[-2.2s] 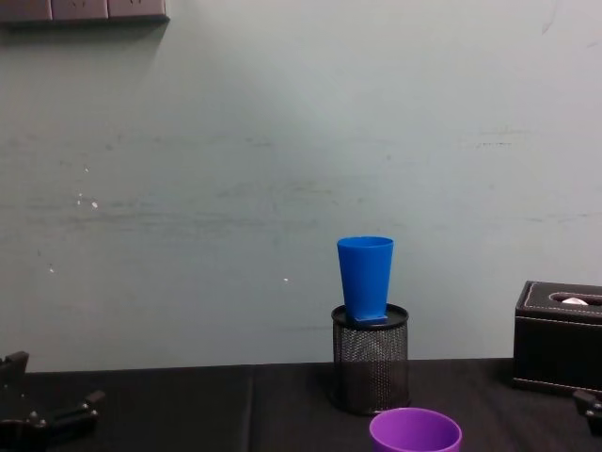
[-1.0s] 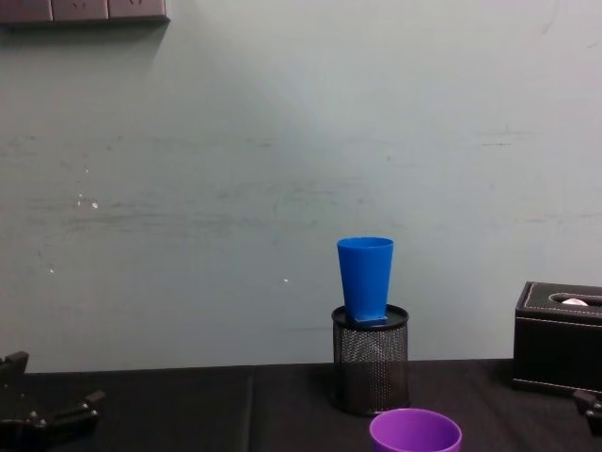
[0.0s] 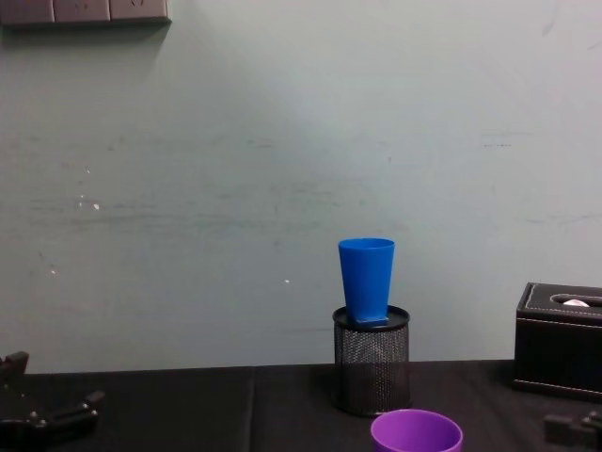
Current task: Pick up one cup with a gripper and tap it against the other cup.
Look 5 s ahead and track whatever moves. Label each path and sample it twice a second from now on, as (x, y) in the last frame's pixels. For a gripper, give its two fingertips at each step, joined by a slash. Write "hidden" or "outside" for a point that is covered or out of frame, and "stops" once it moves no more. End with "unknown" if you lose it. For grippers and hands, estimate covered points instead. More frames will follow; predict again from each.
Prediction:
purple plastic cup: (416, 433) (416, 433) (409, 432) (408, 432) (409, 432) (409, 432) (409, 432) (408, 432) (407, 404) (411, 338) (409, 312)
right gripper: (548, 428)/(519, 450) (490, 443)/(459, 450) (447, 441)/(413, 450) (430, 429)/(395, 450) (419, 415)/(383, 450) (416, 413)/(379, 450) (414, 414)/(378, 450) (413, 414)/(376, 450) (412, 359)/(375, 398) (415, 282)/(379, 314) (413, 256)/(377, 284)

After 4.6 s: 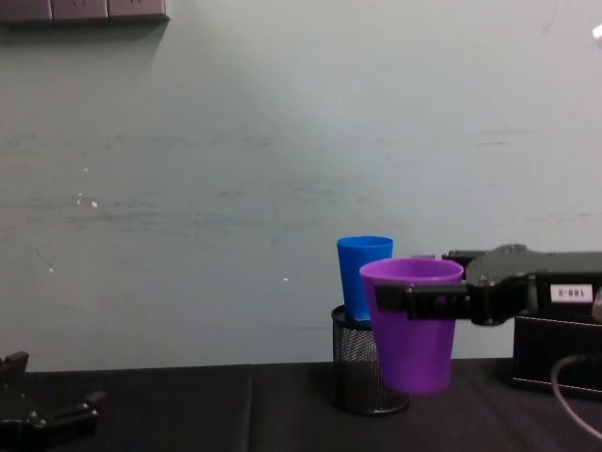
purple plastic cup: (412, 323) (409, 309) (406, 298) (406, 298) (406, 298) (406, 298) (404, 289) (379, 267) (375, 262) (370, 257) (366, 251)
right gripper: (416, 266)/(380, 297) (413, 254)/(377, 281) (410, 244)/(374, 268) (410, 244)/(374, 268) (410, 244)/(374, 268) (410, 244)/(374, 268) (408, 239)/(373, 260) (386, 223)/(350, 239) (382, 221)/(346, 236) (378, 218)/(343, 232) (374, 216)/(340, 229)

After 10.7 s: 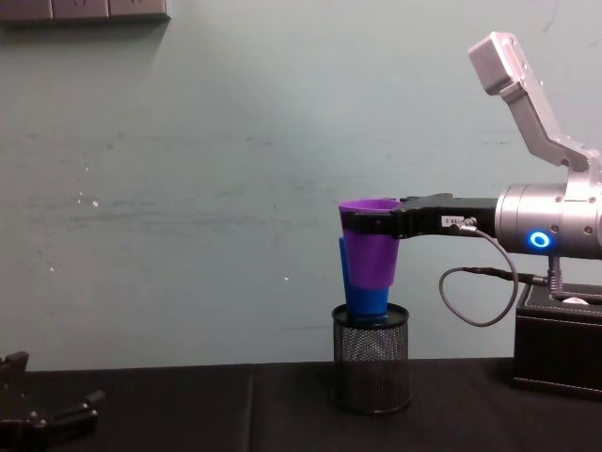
purple plastic cup: (370, 242) (372, 245) (374, 247) (394, 305) (406, 375) (410, 415) (413, 421) (416, 427) stops
right gripper: (378, 207)/(344, 220) (379, 206)/(346, 221) (381, 205)/(347, 221) (396, 255)/(366, 282) (406, 325)/(378, 364) (413, 375)/(381, 424) (414, 386)/(380, 436) (415, 397)/(379, 447) (419, 370)/(381, 417) (426, 318)/(384, 359) (472, 289)/(418, 318)

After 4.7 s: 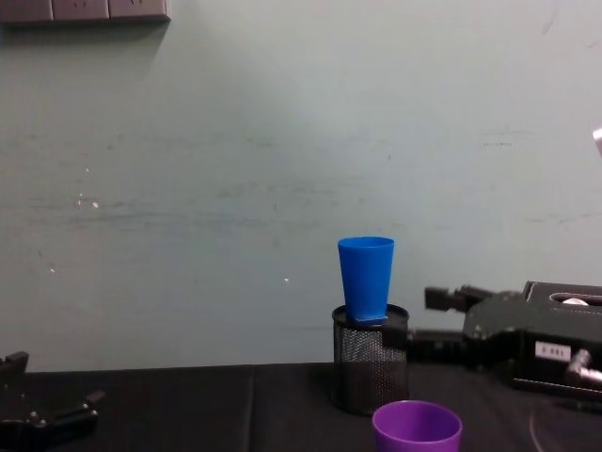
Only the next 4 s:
right gripper: (429, 298)/(386, 336) (487, 298)/(430, 326) (510, 311)/(450, 338) stops

